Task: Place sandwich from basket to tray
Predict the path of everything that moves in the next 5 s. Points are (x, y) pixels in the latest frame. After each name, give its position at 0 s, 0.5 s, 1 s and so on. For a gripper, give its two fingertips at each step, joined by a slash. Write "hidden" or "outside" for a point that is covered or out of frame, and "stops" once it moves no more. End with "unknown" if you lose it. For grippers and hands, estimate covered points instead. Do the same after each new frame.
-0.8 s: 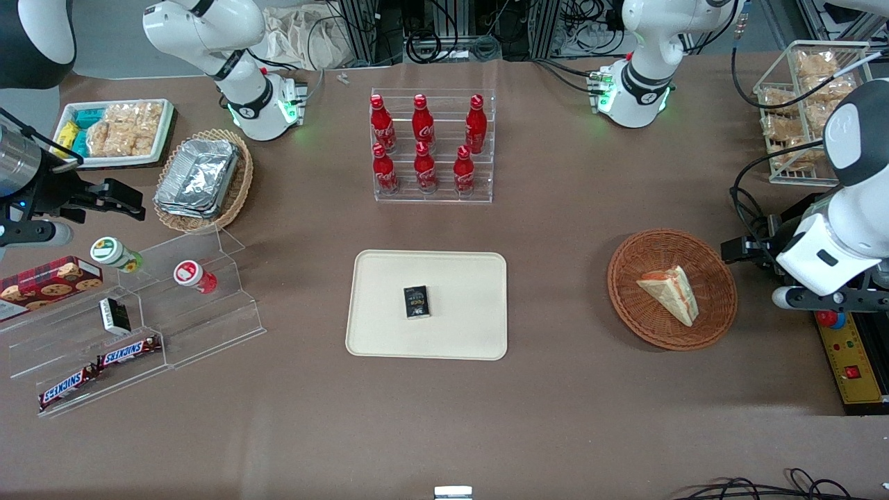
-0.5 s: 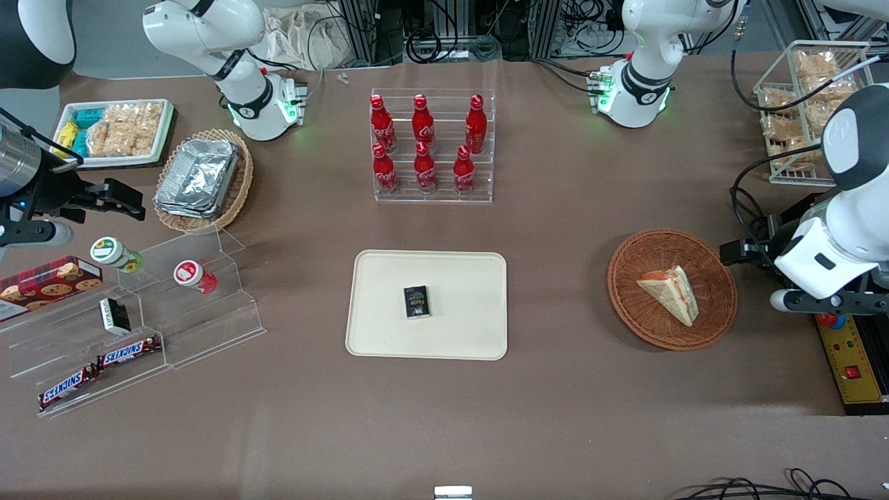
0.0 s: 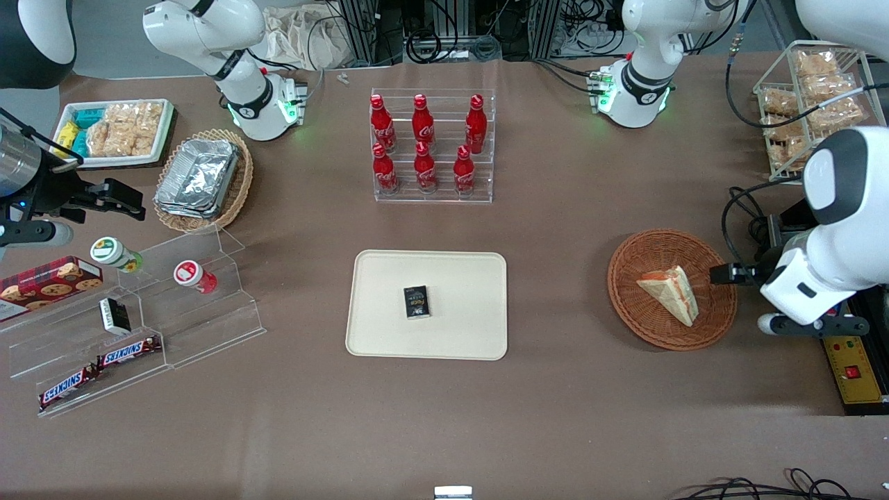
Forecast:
wrapped triangular sandwich: (670, 293) (670, 293) (670, 293) (670, 296) (671, 299) (672, 301) (643, 307) (621, 311) hidden hidden hidden
gripper: (715, 287)/(766, 287) (696, 315)/(735, 296) (676, 313)/(704, 286) (667, 304)/(694, 277) (667, 303)/(692, 277) (677, 306)/(686, 296) (700, 309)/(705, 303) (595, 310)/(603, 307) (499, 304)/(507, 303) (480, 295)/(487, 295) (473, 305)/(501, 303)

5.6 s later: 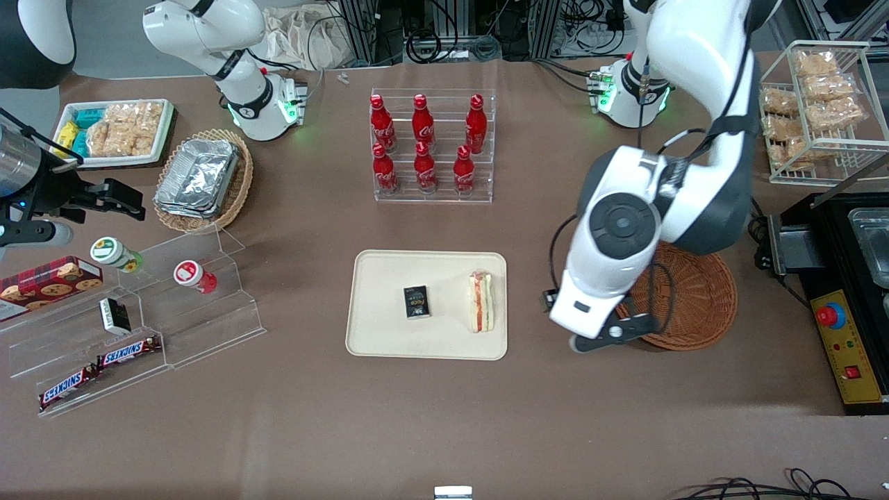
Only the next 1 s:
gripper: (559, 315)/(606, 301) (648, 315)/(696, 300) (710, 264)/(756, 257)

